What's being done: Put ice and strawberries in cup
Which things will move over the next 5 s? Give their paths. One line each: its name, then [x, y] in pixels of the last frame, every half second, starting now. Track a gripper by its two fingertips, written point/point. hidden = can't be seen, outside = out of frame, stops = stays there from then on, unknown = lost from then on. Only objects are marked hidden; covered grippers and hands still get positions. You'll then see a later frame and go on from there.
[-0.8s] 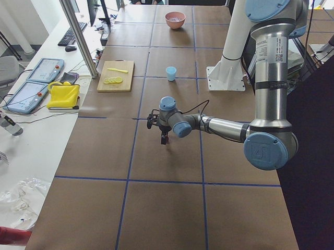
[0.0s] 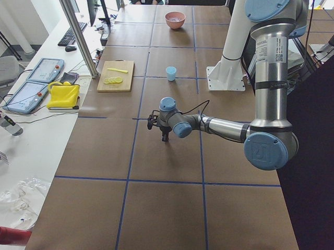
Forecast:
small red strawberry: [166, 140] [166, 123] [166, 107] [168, 91] [169, 74] hidden hidden hidden hidden hidden hidden
black robot gripper: [165, 141]/[165, 139] [165, 125]/[166, 123] [166, 109]/[166, 107] [167, 93]/[168, 91] [169, 76]/[169, 74] [170, 68]/[170, 66] [170, 70]/[170, 67] [166, 84]/[165, 81] [162, 99]/[161, 96] [159, 115]/[157, 112] [160, 147]/[159, 144]

